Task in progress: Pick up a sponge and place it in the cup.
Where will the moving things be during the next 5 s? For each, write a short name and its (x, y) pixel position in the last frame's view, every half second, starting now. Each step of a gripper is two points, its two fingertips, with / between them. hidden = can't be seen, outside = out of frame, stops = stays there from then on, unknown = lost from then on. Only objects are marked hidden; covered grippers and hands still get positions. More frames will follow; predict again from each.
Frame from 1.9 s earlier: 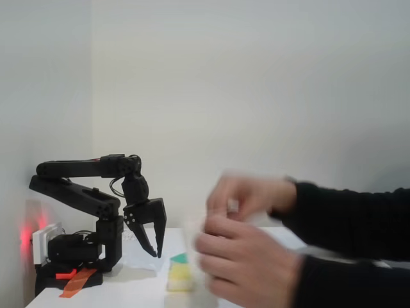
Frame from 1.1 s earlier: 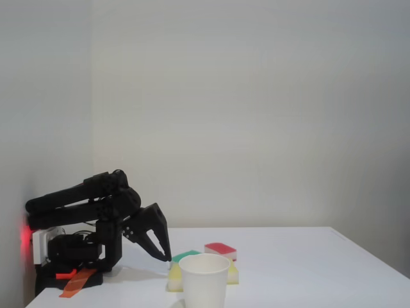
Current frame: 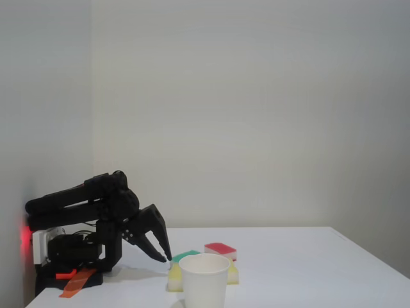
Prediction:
yellow sponge: (181, 277) (181, 277) (181, 277) (181, 277) (181, 277) (182, 278) hidden (193, 223) (187, 227) (189, 230) (197, 230)
black robot gripper: (165, 261)/(170, 260) (163, 255)/(172, 252) (138, 255)/(155, 252) (158, 256)/(179, 252) (163, 266)/(191, 262) (166, 280)/(195, 275) (180, 274)/(197, 272) (182, 229)/(196, 229) (174, 222)/(188, 225) (176, 225)/(190, 229) (183, 224)/(197, 229)

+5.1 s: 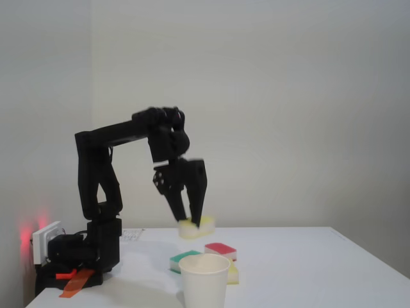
yellow sponge: (197, 228) (209, 240) (207, 244) (202, 271) stops
black robot gripper: (183, 221)/(197, 227) (195, 235)/(211, 241) (191, 241)/(213, 247) (165, 246)/(204, 248) (181, 222)/(206, 222) (190, 229)/(194, 230) (173, 251)/(177, 252) (161, 265)/(166, 265) (165, 261)/(170, 261) stops

